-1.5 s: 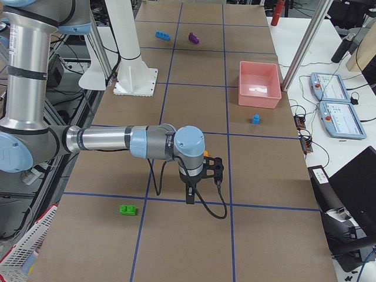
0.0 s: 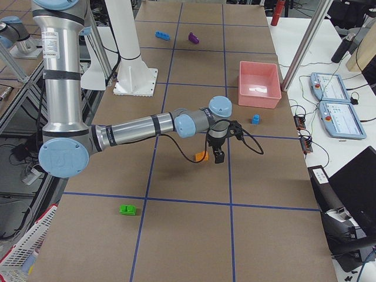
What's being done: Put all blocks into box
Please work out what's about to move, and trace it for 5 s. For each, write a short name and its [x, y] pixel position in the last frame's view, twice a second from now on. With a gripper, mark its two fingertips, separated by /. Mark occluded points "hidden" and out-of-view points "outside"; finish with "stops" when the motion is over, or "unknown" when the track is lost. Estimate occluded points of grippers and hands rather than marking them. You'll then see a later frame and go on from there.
orange block: [201, 156] [201, 156] [201, 156] [202, 155] [207, 150] [212, 145] [223, 121] [236, 92] [243, 73] [244, 64] [244, 58]
robot's left gripper: outside outside outside outside outside outside [205, 7]/[200, 12] [199, 22]/[193, 26] [199, 28]/[193, 33] [197, 32]/[191, 37] [196, 37]/[191, 41]
robot's right gripper: [211, 147]/[217, 162] [210, 144]/[215, 158] [205, 149]/[209, 163] [201, 151]/[205, 164] [202, 154]/[204, 159] [213, 144]/[214, 149] [228, 109]/[229, 115] [239, 80]/[241, 86] [241, 66]/[242, 72] [241, 61]/[242, 66] [241, 57]/[242, 62]

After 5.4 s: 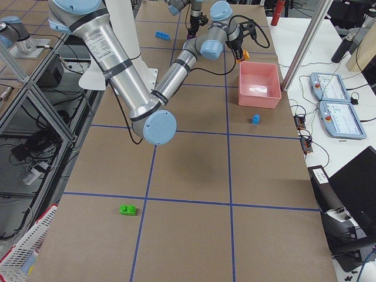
orange block: [244, 55] [249, 58] [260, 68] [259, 76] [257, 83] stops
purple block: [192, 37] [191, 34] [192, 32] [199, 29] [207, 26] [221, 27] [233, 38] [244, 50] [253, 61] [254, 63] [255, 64]
robot's left gripper: [194, 38]/[192, 39] [192, 34]/[190, 35] [193, 32]/[191, 33] [197, 28]/[195, 29] [205, 27]/[204, 27] [221, 27]/[222, 26] [236, 38]/[239, 37] [250, 55]/[254, 54] [252, 61]/[256, 61] stops
robot's right gripper: [242, 55]/[243, 60] [248, 57]/[249, 61] [259, 67]/[260, 71] [261, 72]/[262, 76] [261, 61]/[264, 71] [257, 66]/[263, 78] [252, 94]/[261, 104] [251, 107]/[260, 118] [253, 109]/[261, 119] [255, 112]/[263, 122] [254, 117]/[262, 127]

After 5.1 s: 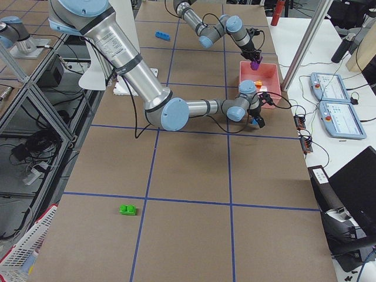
purple block: [256, 64] [252, 69] [249, 74] [247, 78] stops
small blue block: [256, 120] [257, 118] [259, 116] [261, 109] [263, 94] [265, 80] [261, 80] [254, 87] [250, 92] stops
robot's left gripper: [254, 63]/[259, 63] [254, 61]/[260, 62] [248, 56]/[260, 58] [234, 47]/[245, 52] [217, 38]/[222, 45] [206, 31]/[206, 39] [195, 26]/[193, 33] [185, 25]/[182, 31] [177, 28]/[173, 33] [173, 28]/[168, 34] [169, 29]/[163, 34]
robot's right gripper: [254, 117]/[262, 127] [254, 117]/[259, 125] [258, 117]/[260, 121] [269, 103]/[272, 107] [274, 83]/[276, 88] [267, 75]/[269, 79] [263, 79]/[265, 83] [263, 74]/[265, 83] [262, 64]/[265, 75] [259, 56]/[262, 68] [260, 57]/[262, 70]

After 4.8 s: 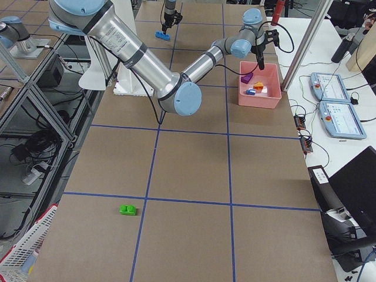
long blue block: [163, 36] [163, 36] [163, 36] [163, 36] [161, 34] [160, 32] [167, 31] [177, 31] [186, 31] [194, 34] [203, 36]
robot's left gripper: [170, 28]/[165, 34] [167, 30]/[161, 35] [165, 32]/[159, 37] [163, 34]/[159, 38] [161, 34]/[159, 36] [160, 32]/[158, 34] [168, 32]/[166, 33] [177, 32]/[176, 33] [187, 34]/[186, 34] [192, 36]/[191, 36] [201, 39]/[200, 39]
robot's right gripper: [259, 57]/[262, 69] [258, 60]/[260, 73] [253, 68]/[257, 81] [253, 72]/[258, 86] [254, 82]/[261, 96] [244, 104]/[252, 120] [222, 130]/[227, 146] [199, 157]/[202, 173] [169, 179]/[171, 197] [146, 192]/[147, 210] [139, 195]/[139, 213]

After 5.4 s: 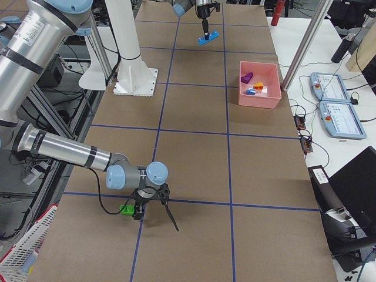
long blue block: [209, 38] [221, 41] [233, 45] [244, 51] [250, 52] [257, 58] [255, 69] [250, 80] [248, 86] stops
green block: [128, 210] [128, 210] [127, 209] [127, 207] [129, 198] [146, 192] [173, 178] [203, 162] [225, 142] [239, 117] [251, 95]
robot's left gripper: [208, 41]/[208, 41] [219, 43]/[219, 43] [232, 47]/[232, 47] [242, 53]/[243, 53] [248, 55]/[251, 54] [257, 62]/[261, 61] [258, 67]/[262, 65] [245, 74]/[254, 73] [237, 71]/[250, 69] [232, 59]/[245, 59] [221, 46]/[231, 50]
robot's right gripper: [135, 197]/[134, 216] [131, 196]/[130, 215] [131, 198]/[130, 215] [129, 203]/[128, 211] [131, 194]/[130, 201] [154, 187]/[153, 194] [180, 175]/[180, 182] [205, 159]/[206, 167] [232, 140]/[233, 148] [247, 109]/[249, 115] [254, 86]/[256, 91]

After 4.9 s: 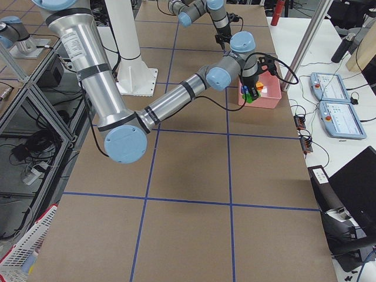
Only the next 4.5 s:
green block: [251, 96] [256, 87] [260, 79] [264, 72] [260, 80] [257, 87] [254, 93] stops
robot's left gripper: [222, 47]/[233, 50] [210, 38]/[216, 45] [207, 30]/[210, 37] [207, 26]/[208, 34] [209, 19]/[208, 27] [212, 10]/[209, 17] outside/[209, 4] outside outside outside
robot's right gripper: [253, 89]/[255, 95] [254, 69]/[256, 74] [263, 67]/[264, 70] [265, 70]/[267, 74] [263, 58]/[266, 69] [262, 66]/[267, 76] [263, 101]/[271, 115] [244, 148]/[252, 165] [226, 172]/[231, 192] [208, 177]/[211, 198]

